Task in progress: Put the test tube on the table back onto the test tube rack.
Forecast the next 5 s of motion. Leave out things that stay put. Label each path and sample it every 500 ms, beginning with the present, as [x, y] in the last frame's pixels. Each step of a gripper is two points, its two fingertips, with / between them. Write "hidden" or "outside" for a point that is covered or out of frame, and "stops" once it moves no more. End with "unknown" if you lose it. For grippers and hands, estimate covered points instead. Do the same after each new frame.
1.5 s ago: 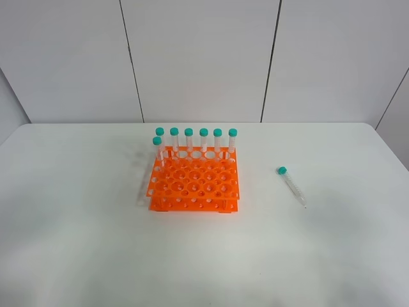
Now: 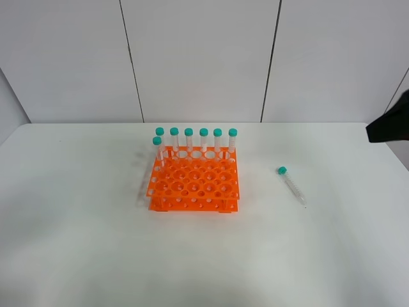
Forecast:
clear test tube with teal cap: [293, 185] [293, 185] [293, 185] [293, 185] [293, 185] [293, 185] [293, 185] [293, 186] [294, 164] [298, 117] [296, 87]
right gripper: [368, 136]/[368, 130] [339, 156]/[351, 150] [311, 176]/[334, 169] [292, 191]/[321, 184] [288, 197]/[316, 191] [286, 199]/[313, 194] [286, 200]/[310, 196] [291, 202]/[306, 199] [297, 181]/[302, 177] [299, 136]/[299, 128] [297, 107]/[295, 97]

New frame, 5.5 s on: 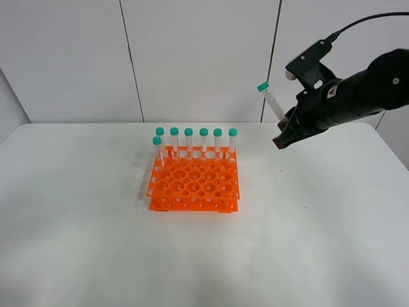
clear test tube with teal cap: [275, 107] [302, 117] [307, 146] [280, 151] [283, 158] [288, 156] [285, 158] [275, 170] [272, 174] stops
right gripper: [279, 127]/[284, 121] [301, 137]/[309, 129] [305, 170]/[315, 158] [276, 178]/[289, 163] [275, 185]/[290, 172] [279, 184]/[294, 172] [275, 186]/[291, 174] [266, 199]/[282, 184] [264, 202]/[280, 187] stops

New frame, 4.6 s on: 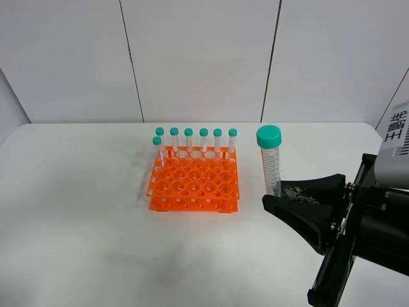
clear test tube with teal cap: [272, 174] [272, 174] [272, 175] [272, 175] [272, 175] [272, 174] [273, 169] [274, 164] stops
left gripper: outside outside [38, 157]/[65, 97] [128, 164]/[135, 105] [245, 180]/[214, 116] [294, 157]/[250, 103] [296, 148]/[257, 102] [292, 143]/[260, 106] [294, 144]/[263, 108] [299, 140]/[268, 104] [298, 133]/[274, 105]
right gripper: [264, 202]/[280, 187] [264, 202]/[280, 188] [263, 203]/[280, 188] [263, 203]/[280, 189] [263, 203]/[280, 189] [264, 202]/[280, 188] [264, 198]/[281, 184] [265, 194]/[283, 180] stops

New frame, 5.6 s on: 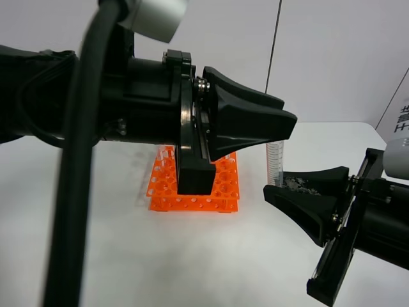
clear test tube with teal cap: [275, 161] [275, 159] [274, 155] [272, 152] [268, 148] [268, 148] [269, 149] [270, 150] [272, 152] stops
left gripper: [293, 127]/[282, 111] [294, 125]/[282, 109] [293, 123]/[281, 107] [290, 121]/[278, 105] [286, 118]/[274, 103] [286, 118]/[275, 104] [287, 119]/[275, 104] [288, 120]/[276, 104] [291, 122]/[279, 106] stops
right gripper: [265, 193]/[283, 179] [265, 191]/[283, 178] [261, 195]/[282, 172] [258, 215]/[281, 181] [259, 239]/[281, 203] [283, 225]/[315, 194] [295, 223]/[337, 194] [314, 222]/[351, 203] [339, 217]/[359, 212] [321, 223]/[365, 204] [347, 212]/[380, 193]

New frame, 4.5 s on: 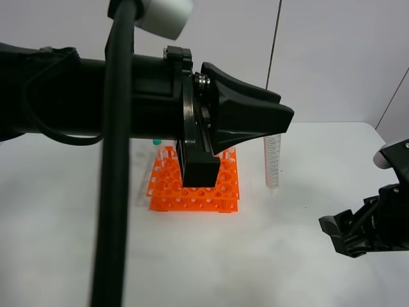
right gripper: [320, 224]/[365, 204] [346, 212]/[380, 194] [371, 200]/[394, 184] [384, 197]/[400, 180] [396, 205]/[405, 190] [406, 212]/[408, 198] outside outside outside outside outside

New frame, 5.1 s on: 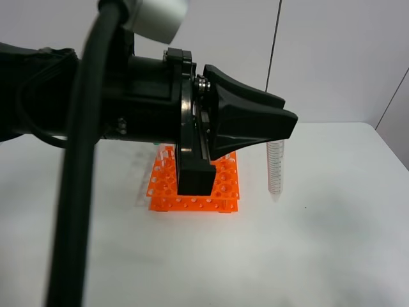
clear test tube with teal cap: [275, 157] [242, 140] [225, 128] [207, 116] [187, 122] [178, 144] [171, 139] [165, 133] [169, 134] [173, 135] [174, 139]
left gripper: [294, 127]/[282, 110] [260, 116]/[249, 103] [240, 108]/[232, 93] [219, 99]/[215, 84] [188, 108]/[187, 92] [183, 129]/[180, 116] [179, 123]/[174, 113] [176, 115]/[169, 108] [179, 117]/[173, 110] [183, 119]/[176, 112] [183, 123]/[176, 116]

